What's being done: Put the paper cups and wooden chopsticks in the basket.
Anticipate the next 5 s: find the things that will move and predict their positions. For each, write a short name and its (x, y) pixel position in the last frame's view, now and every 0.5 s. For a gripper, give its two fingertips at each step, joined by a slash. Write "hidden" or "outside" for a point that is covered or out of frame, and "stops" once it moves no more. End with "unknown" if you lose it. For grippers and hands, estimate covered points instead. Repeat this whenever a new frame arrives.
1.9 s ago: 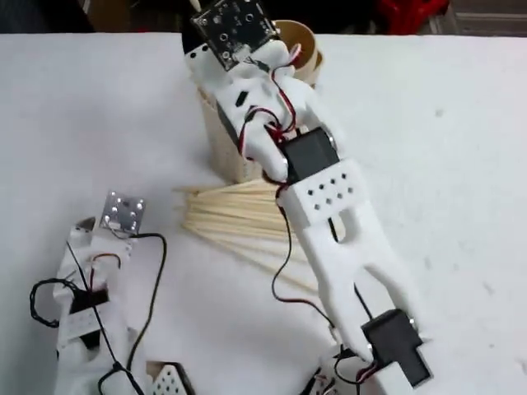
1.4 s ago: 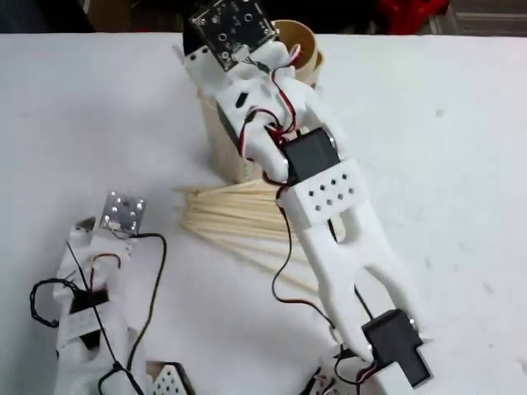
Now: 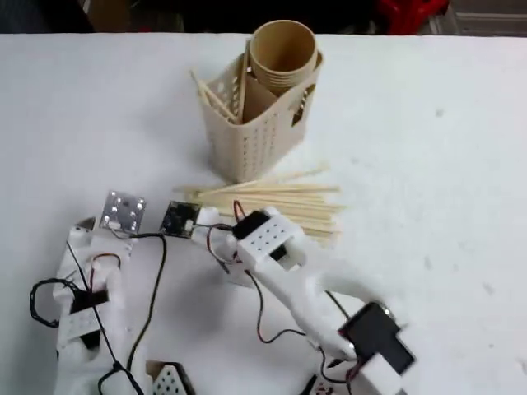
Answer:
wooden chopstick: (251, 260) (250, 262) (249, 263) (248, 259) (247, 258) (246, 255) (256, 242) (242, 105) (236, 49) (233, 103) (231, 109)
wooden chopstick: (253, 247) (252, 248) (249, 251) (249, 252) (247, 253) stops
right gripper: (233, 265)/(245, 253) (235, 262)/(245, 252) (238, 258)/(247, 249) (236, 254)/(246, 244) (226, 255)/(235, 246) (227, 251)/(234, 244) (233, 233)/(240, 227) (231, 99)/(243, 94) (209, 12)/(221, 8) (218, 38)/(245, 30) (230, 207)/(247, 196)

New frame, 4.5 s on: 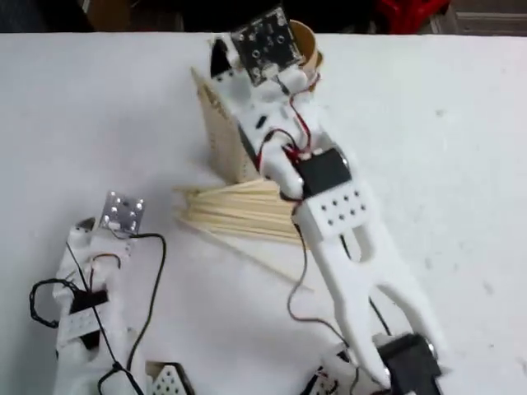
wooden chopstick: (245, 255) (245, 255) (245, 255) (239, 232) (234, 210) (231, 196) hidden hidden hidden hidden (226, 115)
left gripper: (93, 218)/(104, 220) (93, 218)/(104, 220) (93, 218)/(104, 220) (93, 218)/(104, 220) (93, 218)/(104, 220) (93, 218)/(104, 220) (93, 218)/(104, 220) (93, 218)/(104, 220) (93, 218)/(104, 220) (93, 218)/(104, 220) (101, 211)/(117, 216)
right gripper: (218, 38)/(245, 30) (230, 207)/(247, 196) (225, 253)/(237, 241) (221, 228)/(232, 218) (217, 203)/(226, 196) (213, 170)/(224, 163) (210, 125)/(226, 117) (206, 80)/(229, 70) (214, 114)/(235, 103) (228, 200)/(244, 188) (240, 256)/(251, 242)

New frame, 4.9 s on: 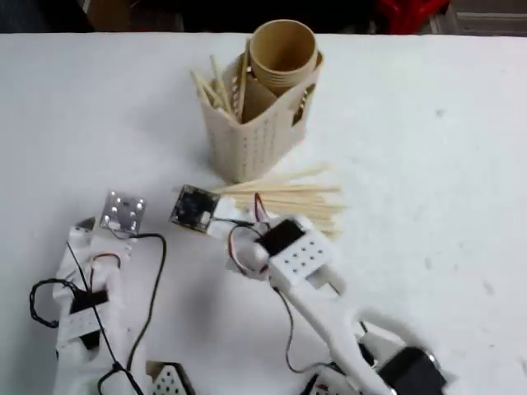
wooden chopstick: (255, 236) (256, 237) (257, 238) (256, 245) (255, 248) (255, 248) (256, 248) (257, 248) (257, 250) (254, 256) (254, 256)
left gripper: (93, 218)/(104, 220) (133, 185)/(170, 200) (96, 195)/(140, 194) stops
right gripper: (237, 258)/(249, 245) (253, 244)/(261, 231) (252, 244)/(259, 233) (255, 246)/(262, 236) (257, 249)/(264, 238) (258, 252)/(264, 238) (258, 253)/(263, 239) (256, 252)/(261, 240) (255, 253)/(259, 244) (254, 258)/(260, 247) (233, 270)/(240, 255)

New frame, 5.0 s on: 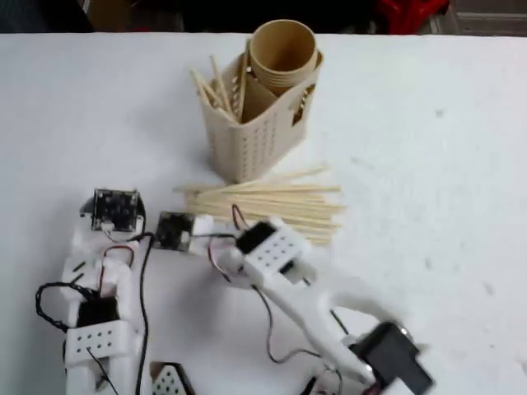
wooden chopstick: (254, 256) (252, 256) (252, 239) (232, 130) (226, 41) (224, 56) (227, 112) stops
right gripper: (233, 270)/(240, 255) (228, 259)/(231, 251) (233, 241)/(237, 234) (212, 111)/(221, 106) (193, 3)/(206, 0) (194, 12)/(209, 7) (222, 84)/(245, 73) (234, 238)/(248, 225) (238, 246)/(248, 233) (241, 250)/(250, 237) (246, 246)/(255, 234)

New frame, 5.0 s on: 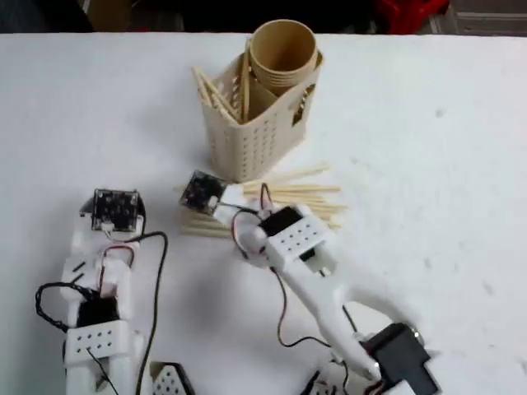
wooden chopstick: (254, 237) (254, 237) (256, 237) (252, 249) (253, 249) (254, 256) (231, 198) (244, 64) (224, 59) (227, 115) (227, 115)
wooden chopstick: (259, 229) (259, 229) (259, 229) (257, 243) stops
right gripper: (246, 246)/(255, 234) (246, 244)/(255, 231) (250, 236)/(259, 226) (243, 253)/(250, 242) (245, 252)/(249, 244) (242, 257)/(247, 249) (226, 202)/(234, 195) (226, 36)/(237, 33) (207, 32)/(219, 29) (231, 81)/(256, 72) (240, 206)/(258, 194)

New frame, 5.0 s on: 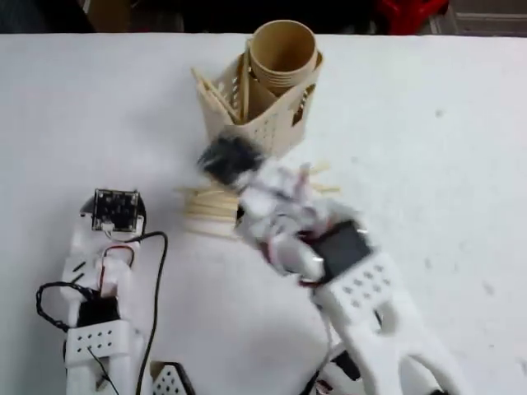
wooden chopstick: (256, 241) (254, 244) (252, 247) (249, 235) (240, 162) (232, 89) (233, 63) (232, 78) (229, 114) stops
right gripper: (240, 206)/(258, 194) (236, 222)/(249, 212) (232, 238)/(239, 229) (227, 231)/(233, 223) (220, 146)/(228, 140) (212, 61)/(224, 57) (213, 34)/(225, 30) (224, 49)/(243, 40) (255, 118)/(283, 105) (251, 210)/(269, 196) (260, 215)/(274, 203)

